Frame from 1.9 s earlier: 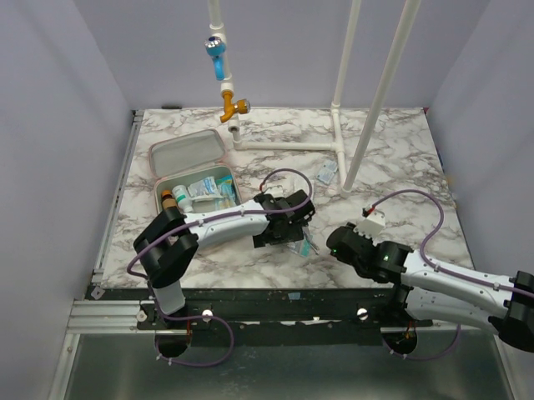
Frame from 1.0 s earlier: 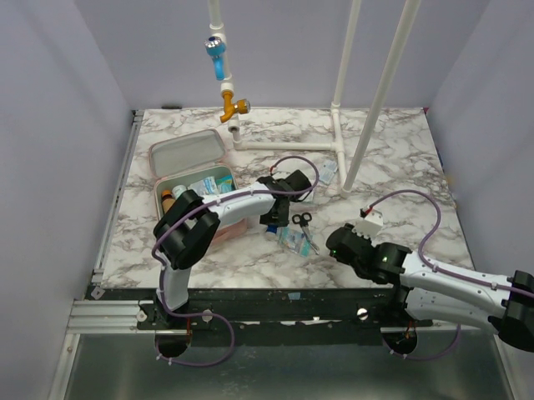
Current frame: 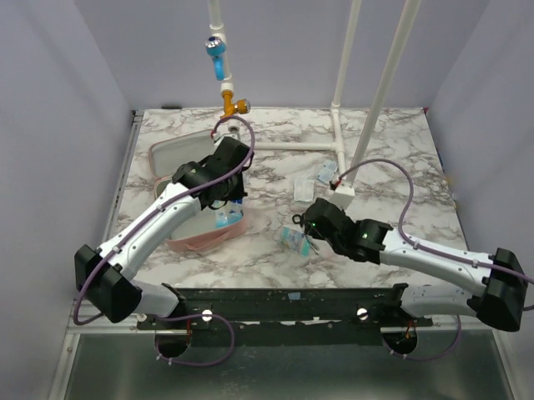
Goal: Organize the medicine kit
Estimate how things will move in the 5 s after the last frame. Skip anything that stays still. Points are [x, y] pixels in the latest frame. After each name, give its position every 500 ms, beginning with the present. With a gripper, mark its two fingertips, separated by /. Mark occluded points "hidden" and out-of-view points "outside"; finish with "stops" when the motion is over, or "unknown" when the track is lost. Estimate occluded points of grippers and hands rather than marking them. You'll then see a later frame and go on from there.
small blue and white bottle: [235, 206] [207, 220] [187, 229] [178, 232] [175, 233] [174, 231] hidden hidden hidden [174, 231] hidden
robot's left gripper: [237, 192]/[238, 192] [197, 213]/[199, 213] [186, 223]/[187, 222] [172, 228]/[173, 228] [167, 236]/[182, 230] [159, 228]/[177, 219] [174, 224]/[195, 215] [222, 232]/[244, 229] [261, 238]/[284, 239] [277, 236]/[298, 238] [275, 240]/[292, 241]
robot's right gripper: [307, 221]/[314, 222] [241, 202]/[248, 201] [216, 207]/[222, 205] [196, 221]/[204, 218] [189, 228]/[201, 223] [200, 226]/[215, 221] [232, 212]/[253, 206] [280, 195]/[300, 194] [312, 198]/[332, 201] [317, 201]/[337, 205] [317, 208]/[336, 212]

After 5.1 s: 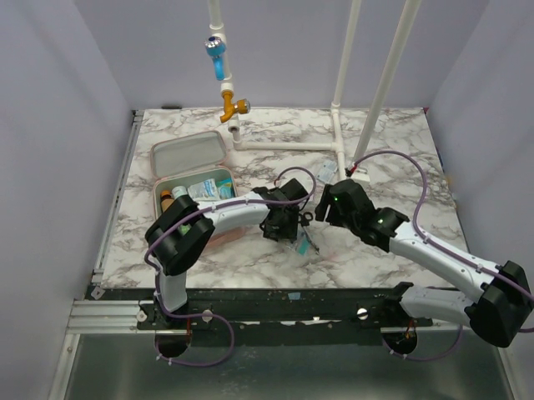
clear bag with teal strip: [295, 241] [295, 239] [285, 236] [260, 219] [224, 219] [212, 221] stops
white gauze packet: [304, 190] [304, 190] [304, 190] [304, 190] [304, 190] [300, 187] [299, 188] [299, 190] [276, 185] [236, 186] [206, 197]
robot's left gripper: [277, 239]/[291, 240] [284, 236]/[284, 236] [270, 235]/[271, 235] [248, 218]/[248, 218] [206, 217]/[206, 217] [191, 228]/[191, 228] [186, 233]/[202, 224] [181, 226]/[207, 212] [174, 221]/[202, 211] [172, 223]/[200, 215] [171, 223]/[199, 216]
robot's right gripper: [317, 210]/[336, 213] [314, 213]/[333, 217] [309, 214]/[328, 218] [305, 200]/[323, 206] [307, 195]/[322, 202] [302, 194]/[310, 198] [303, 198]/[303, 198] [304, 191]/[304, 191] [278, 192]/[278, 192] [234, 190]/[234, 190] [206, 204]/[206, 204]

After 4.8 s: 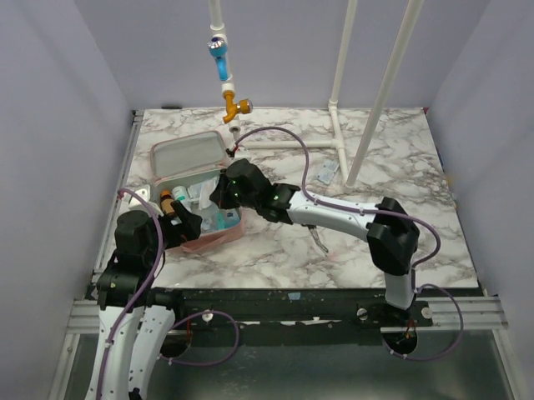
white gauze packet: [209, 193] [202, 203] [203, 206] stops
black-handled scissors: [314, 233] [314, 233] [314, 233] hidden hidden [314, 233] [314, 233] [314, 233] [312, 234] hidden [301, 248]
robot's left gripper: [171, 224]/[199, 217] [172, 223]/[200, 216] [175, 223]/[203, 216] [194, 225]/[220, 222] [235, 230]/[261, 233] [256, 233]/[282, 237] [258, 233]/[284, 237] [256, 234]/[283, 238] [256, 235]/[282, 239] [251, 237]/[278, 241] [249, 236]/[276, 240]
robot's right gripper: [211, 199]/[211, 199] [204, 215]/[217, 212] [219, 202]/[236, 199] [278, 227]/[295, 224] [317, 237]/[331, 238] [324, 238]/[337, 240] [317, 243]/[329, 243] [314, 244]/[324, 245] [306, 249]/[315, 249] [309, 249]/[311, 249] [299, 258]/[301, 257]

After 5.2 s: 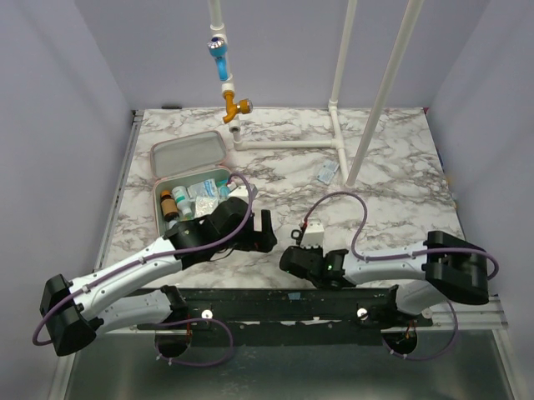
black-handled scissors: [301, 248] [308, 260] [309, 262] [310, 262] [310, 262] [311, 264] [311, 264] stops
robot's left gripper: [248, 236]/[275, 240] [253, 241]/[280, 245] [261, 243]/[287, 248] [270, 250]/[296, 255] [291, 239]/[316, 246] [295, 235]/[319, 245] [287, 236]/[312, 245] [267, 232]/[293, 237] [256, 241]/[282, 246] stops
robot's right gripper: [299, 264]/[300, 264] [308, 278]/[309, 278] [311, 279]/[311, 279] [310, 278]/[310, 278] [310, 278]/[310, 278] [314, 279]/[314, 279] [313, 278]/[314, 278] [308, 280]/[325, 279] [305, 286]/[321, 285] [303, 291]/[319, 293] [307, 291]/[316, 293]

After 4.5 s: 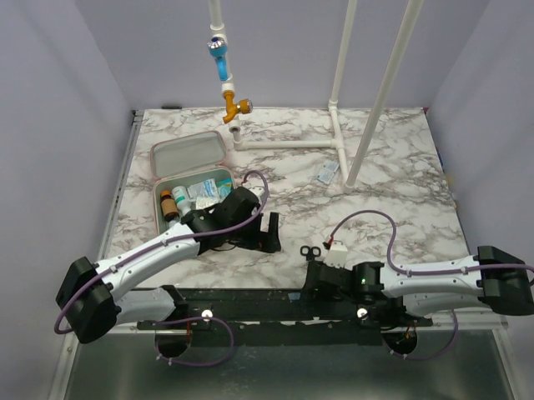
black-handled scissors: [311, 264] [315, 263] [319, 261] [313, 260] [290, 260] [273, 268] [260, 282] [258, 281] [259, 267] [233, 219] [207, 203]
robot's left gripper: [254, 242]/[280, 248] [253, 241]/[279, 247] [252, 241]/[278, 246] [252, 240]/[278, 245] [251, 232]/[275, 242] [249, 245]/[263, 265] [250, 271]/[254, 291] [249, 288]/[249, 288] [247, 269]/[248, 269] [225, 223]/[226, 223] [202, 206]/[202, 205]
robot's right gripper: [303, 291]/[319, 293] [307, 291]/[316, 293] [312, 290]/[313, 290] [310, 286]/[310, 286] [298, 287]/[298, 287] [289, 309]/[289, 309] [280, 315]/[280, 315] [283, 316]/[283, 316] [283, 304]/[288, 285] [314, 262]/[325, 249] [309, 273]/[323, 262]

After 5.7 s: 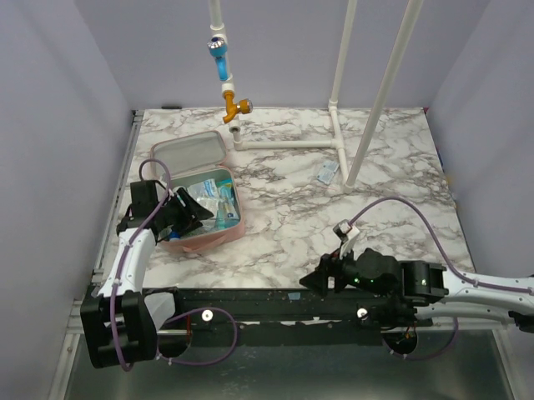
pink medicine case with lid: [198, 193] [198, 193] [198, 193] [198, 193] [207, 199] [228, 211] [240, 213] stops
small blue and white bottle: [174, 231] [174, 231] hidden hidden hidden [226, 257] [246, 261] [246, 261] [246, 261] [248, 261] [257, 263]
clear bag with teal strip: [211, 220] [211, 220] [211, 220] [211, 220] [226, 224] [259, 231] [276, 232] [276, 232] hidden hidden [282, 229]
white gauze packet: [207, 211] [207, 211] [207, 211] [208, 211] [221, 216] [250, 225] [267, 227] [267, 227] hidden [267, 226] [274, 225]
black-handled scissors: [202, 222] [209, 227] [209, 227] [209, 227] hidden [260, 242] [279, 242] [279, 242] hidden hidden hidden
robot's left gripper: [201, 222]/[211, 213] [184, 220]/[199, 208] [186, 225]/[203, 217] [195, 229]/[212, 224] [200, 230]/[217, 227] [203, 231]/[220, 228] [204, 232]/[221, 229] [195, 230]/[214, 227] [180, 231]/[201, 224] stops
robot's right gripper: [300, 280]/[314, 269] [272, 260]/[293, 250] [235, 223]/[259, 218] [235, 212]/[247, 209] [249, 212]/[249, 212] [288, 218]/[288, 218] [293, 207]/[307, 197] [254, 227]/[271, 217] [216, 258]/[232, 247] [223, 258]/[224, 257] [256, 267]/[256, 267]

